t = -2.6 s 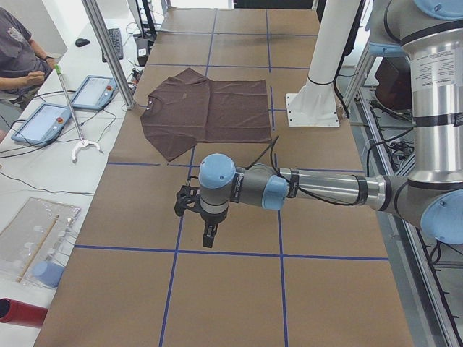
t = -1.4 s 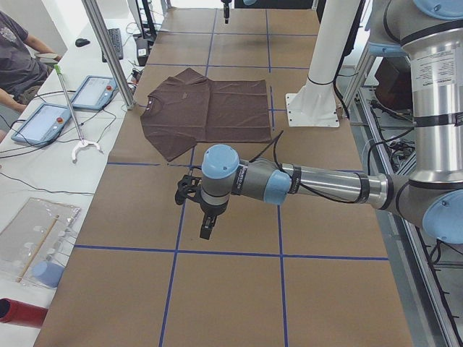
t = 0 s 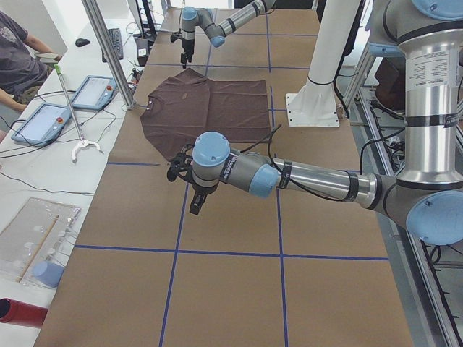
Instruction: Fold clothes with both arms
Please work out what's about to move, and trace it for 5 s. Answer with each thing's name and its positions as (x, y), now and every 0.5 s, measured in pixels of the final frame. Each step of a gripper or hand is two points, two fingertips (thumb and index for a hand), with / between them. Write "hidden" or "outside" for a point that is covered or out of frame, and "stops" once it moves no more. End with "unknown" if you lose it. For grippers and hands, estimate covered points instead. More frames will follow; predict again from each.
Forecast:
robot's right gripper: (186, 69)/(191, 63) (187, 71)/(191, 66) (189, 70)/(190, 69) (189, 70)/(189, 70) (188, 70)/(190, 68) (187, 71)/(191, 67) (189, 70)/(189, 70) (185, 70)/(186, 70) (183, 81)/(183, 80) (182, 90)/(182, 90) (183, 90)/(187, 88)

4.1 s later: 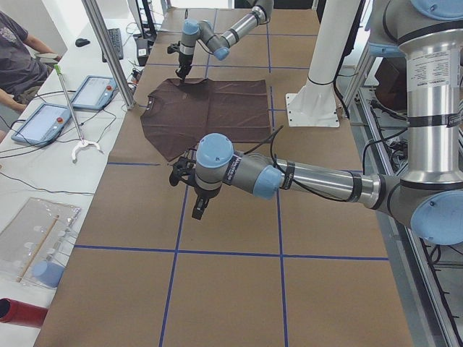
robot's left gripper: (199, 214)/(208, 191) (200, 213)/(209, 190) (193, 201)/(199, 178) (175, 168)/(179, 150) (169, 162)/(170, 145) (170, 162)/(169, 149) (171, 164)/(170, 154) (171, 163)/(170, 155) (171, 163)/(170, 156) (170, 161)/(170, 157) (170, 150)/(170, 150)
robot's right gripper: (183, 83)/(183, 83) (182, 91)/(183, 90) (185, 88)/(190, 85) (199, 75)/(206, 71) (207, 64)/(213, 61) stops

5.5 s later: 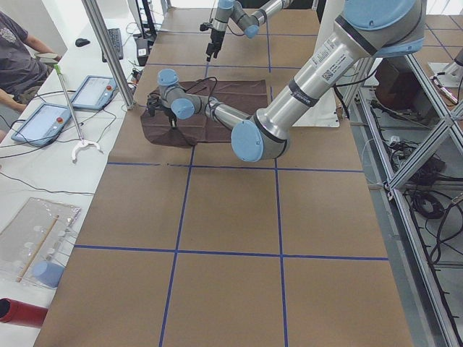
robot's left gripper: (174, 129)/(174, 129) (171, 125)/(171, 125) (177, 120)/(177, 120) (185, 114)/(184, 106) (202, 112)/(200, 96) (218, 122)/(216, 105) (221, 125)/(219, 108) (221, 126)/(219, 109) (221, 126)/(219, 109) (221, 127)/(219, 111) (231, 133)/(228, 118)
robot's right gripper: (209, 62)/(215, 59) (209, 62)/(215, 59) (209, 62)/(215, 59) (209, 63)/(215, 60) (224, 70)/(232, 66) (253, 78)/(260, 74) (262, 81)/(269, 77) (262, 82)/(269, 77) (262, 83)/(268, 79) (263, 83)/(265, 81) (264, 81)/(264, 81)

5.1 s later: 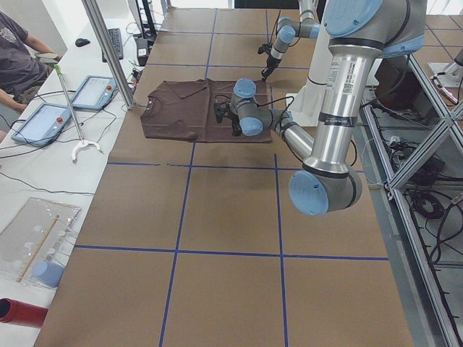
brown T-shirt: (205, 111) (205, 111) (205, 111) (205, 111) (206, 111) (210, 110) (215, 110) (224, 111) (214, 112) (205, 113) (200, 114)
human hand on the right: (56, 59)/(59, 61) (56, 59)/(59, 61) (56, 59)/(59, 61) (56, 59)/(59, 61) (56, 59)/(59, 61) (56, 59)/(59, 61) (57, 58)/(61, 60) (57, 52)/(61, 51) (33, 30)/(34, 27) (9, 7)/(8, 2) (7, 6)/(5, 1)
robot's left gripper: (235, 135)/(231, 119) (265, 144)/(258, 131) (273, 142)/(267, 132) (273, 144)/(268, 136) (270, 141)/(270, 141) (272, 132)/(272, 132) (285, 124)/(285, 124) (287, 118)/(286, 118) (245, 112)/(244, 112) (207, 122)/(207, 122) (186, 128)/(186, 128)
robot's right gripper: (264, 81)/(264, 81) (263, 80)/(263, 80) (263, 80)/(263, 80) (262, 80)/(263, 80) (262, 80)/(262, 80) (262, 78)/(262, 78) (271, 73)/(271, 72) (272, 67)/(272, 67) (243, 70)/(243, 70) (211, 73)/(212, 73) (190, 74)/(191, 74)

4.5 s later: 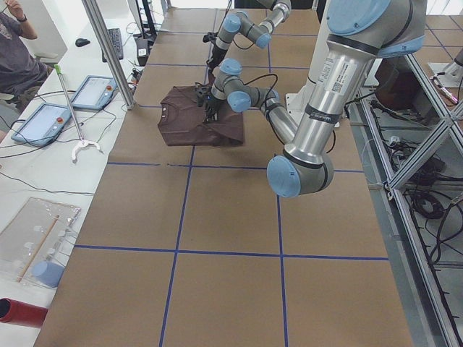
brown T-shirt: (205, 114) (200, 114) (196, 115) (196, 116) (195, 117) (195, 117) (195, 117) (196, 117) (197, 116) (221, 107) (247, 99)
human hand on the left: outside outside outside outside (2, 22)/(2, 15) (6, 20)/(5, 15) (9, 20)/(7, 15) (8, 22)/(6, 17) (7, 25)/(4, 20) (6, 28)/(3, 23) (5, 30)/(2, 25)
robot's left gripper: (206, 122)/(206, 122) (185, 128)/(185, 128) (176, 141)/(176, 140) (175, 143)/(174, 141) (178, 134)/(177, 128) (185, 130)/(184, 124) (186, 126)/(185, 120) (186, 127)/(185, 121) (187, 129)/(186, 123) (188, 127)/(187, 121) (196, 120)/(195, 113)
robot's right gripper: (210, 73)/(211, 73) (190, 74)/(190, 74) (184, 79)/(184, 79) (181, 80)/(182, 80) (190, 78)/(198, 76) (211, 81)/(219, 79) (220, 85)/(228, 83) (223, 86)/(229, 84) (230, 81)/(230, 81) (275, 72)/(276, 72) (297, 72)/(298, 71)

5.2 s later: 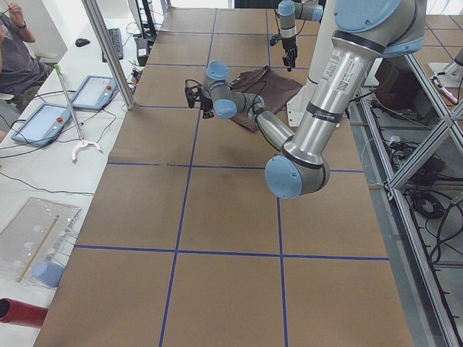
brown T-shirt: (258, 96) (257, 97) (257, 97) (256, 97) (252, 99) (248, 101) (242, 103) (232, 108) (222, 112) (215, 116) (215, 116)
human hand on the left: (4, 30)/(2, 26) (6, 25)/(4, 20) (7, 22)/(5, 17) (7, 23)/(4, 18) outside outside outside outside outside (10, 43)/(13, 46) (10, 44)/(14, 47)
robot's left gripper: (205, 118)/(202, 110) (240, 120)/(235, 107) (258, 129)/(251, 116) (258, 134)/(252, 122) (254, 133)/(251, 127) (243, 129)/(243, 128) (213, 121)/(213, 120) (171, 119)/(171, 118) (174, 114)/(173, 106) (185, 116)/(183, 106) (185, 116)/(184, 107)
robot's right gripper: (290, 72)/(294, 68) (270, 67)/(278, 62) (261, 68)/(270, 64) (261, 69)/(269, 65) (261, 69)/(269, 65) (261, 69)/(269, 66) (261, 70)/(269, 68) (261, 71)/(268, 69) (254, 74)/(262, 72) (249, 89)/(256, 87) (253, 97)/(256, 89)

